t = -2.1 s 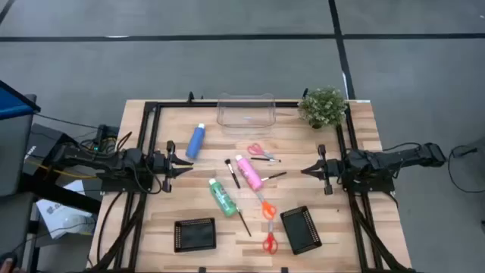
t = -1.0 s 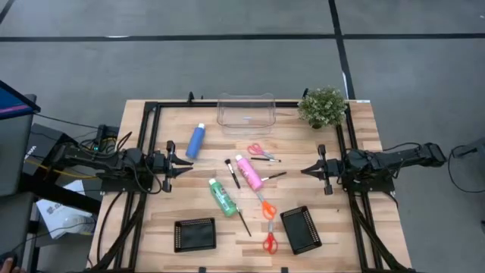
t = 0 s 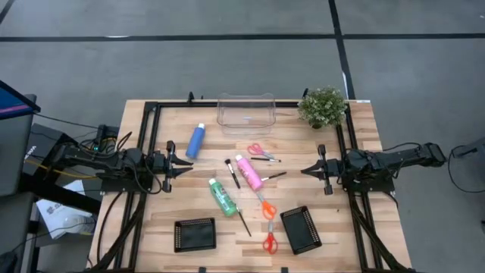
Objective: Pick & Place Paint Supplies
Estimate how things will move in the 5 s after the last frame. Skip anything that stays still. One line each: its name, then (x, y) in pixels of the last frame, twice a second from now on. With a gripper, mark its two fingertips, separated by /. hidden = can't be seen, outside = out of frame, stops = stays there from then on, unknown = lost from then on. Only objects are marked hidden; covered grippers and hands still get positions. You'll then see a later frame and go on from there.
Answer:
robot's left gripper: (194, 165)/(194, 168) (194, 165)/(194, 168) (194, 165)/(194, 168) (194, 165)/(194, 168) (194, 165)/(194, 168) (193, 163)/(193, 166) (191, 161)/(191, 164) (191, 160)/(191, 163) (198, 160)/(198, 170) (204, 156)/(204, 170) (204, 156)/(203, 170)
robot's right gripper: (301, 172)/(301, 172) (301, 172)/(301, 172) (301, 172)/(301, 172) (301, 172)/(301, 172) (301, 172)/(301, 172) (301, 172)/(301, 172) (301, 171)/(301, 171) (300, 164)/(300, 164) (300, 167)/(300, 161) (293, 161)/(294, 149) (259, 171)/(263, 159)

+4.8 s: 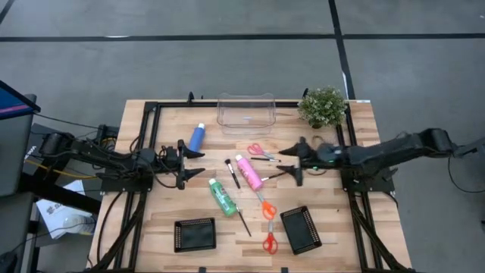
pink paint bottle: (249, 173) (249, 173) (249, 173) (249, 174) (249, 175) (240, 172) (231, 169) (232, 169) (239, 170) stops
robot's left gripper: (205, 156)/(205, 169) (204, 158)/(203, 172) (204, 161)/(201, 175) (204, 161)/(201, 175) (204, 161)/(202, 175) (204, 162)/(202, 175) (204, 165)/(200, 178) (219, 154)/(216, 170) (237, 153)/(233, 170) (241, 155)/(238, 167) (240, 160)/(238, 166)
robot's right gripper: (273, 167)/(276, 154) (252, 174)/(257, 162) (245, 176)/(252, 164) (247, 181)/(253, 169) (249, 180)/(252, 174) (243, 186)/(245, 179) (229, 178)/(231, 170) (233, 173)/(235, 165) stops

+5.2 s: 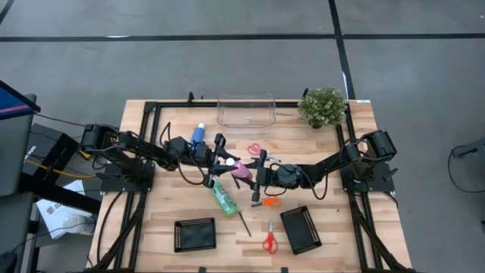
pink paint bottle: (239, 170) (239, 173) (234, 152) (236, 127) (237, 102) (232, 102) (230, 104) (230, 107) stops
robot's left gripper: (240, 160)/(238, 166) (241, 160)/(240, 166) (235, 142)/(235, 148) (243, 119)/(243, 125) (241, 90)/(243, 94) (235, 89)/(238, 92) (234, 92)/(237, 95) (232, 93)/(237, 98) (232, 93)/(238, 99) (225, 97)/(230, 104) (203, 123)/(209, 128)
robot's right gripper: (235, 177)/(237, 166) (236, 184)/(238, 169) (251, 191)/(252, 176) (277, 176)/(279, 161) (279, 178)/(281, 164) stops

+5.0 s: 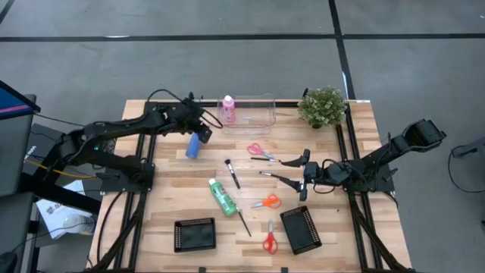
blue paint bottle: (196, 142) (196, 142) (197, 144) (200, 145) (206, 145) (214, 142) (220, 145) stops
robot's left gripper: (203, 123)/(209, 128) (196, 131)/(204, 137) (198, 140)/(206, 147) (202, 143)/(206, 147) (210, 141)/(214, 146) (219, 135)/(221, 142) (227, 138)/(229, 146) stops
robot's right gripper: (279, 179)/(281, 165) (279, 179)/(281, 165) (279, 179)/(281, 165) (279, 179)/(281, 165) (279, 179)/(281, 165) (262, 166)/(262, 152) (233, 150)/(232, 137) (228, 144)/(228, 131) (227, 142)/(227, 128) stops

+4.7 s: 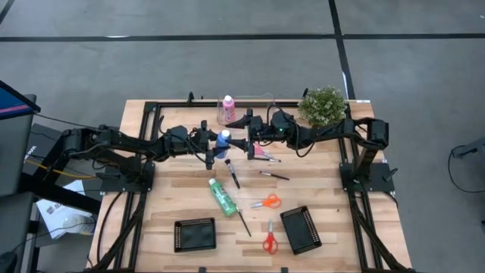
blue paint bottle: (223, 145) (223, 145) (224, 144) (224, 146) (222, 150) (229, 131) (246, 102) (258, 104) (258, 106) stops
robot's left gripper: (229, 138)/(231, 146) (230, 138)/(231, 146) (230, 137)/(231, 145) (230, 138)/(231, 147) (213, 137)/(215, 150) (206, 142)/(208, 154) stops
robot's right gripper: (225, 140)/(226, 126) (222, 142)/(223, 130) (217, 143)/(217, 132) (217, 147)/(217, 138) (217, 150)/(216, 140) (224, 127)/(226, 118) (240, 98)/(245, 91) (252, 98)/(257, 92) (251, 101)/(257, 96) (251, 102)/(258, 96) (250, 99)/(257, 92)

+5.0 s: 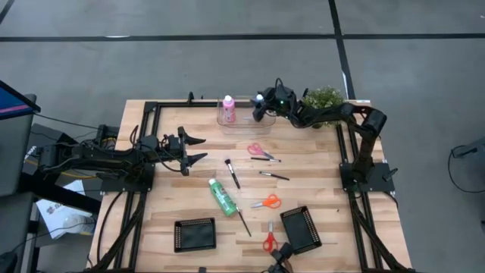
green paint bottle: (223, 198) (223, 198) (223, 198) (223, 198) (224, 199) (226, 198) (225, 199) (221, 202) (218, 206) (223, 195) (233, 176)
robot's left gripper: (206, 141)/(208, 153) (206, 142)/(208, 154) (208, 148)/(208, 160) (208, 152)/(208, 164) (208, 152)/(208, 164) (208, 152)/(208, 164) (208, 152)/(208, 163) (208, 151)/(208, 163) (208, 151)/(208, 163) (207, 151)/(205, 164) (215, 144)/(213, 159)
robot's right gripper: (250, 99)/(257, 92) (247, 109)/(252, 100) (243, 180)/(245, 169) (225, 201)/(229, 189) (222, 204)/(228, 192) (228, 205)/(233, 192) (236, 204)/(240, 192) (237, 206)/(238, 199) (232, 211)/(233, 203) (229, 195)/(230, 187) (239, 176)/(240, 168)

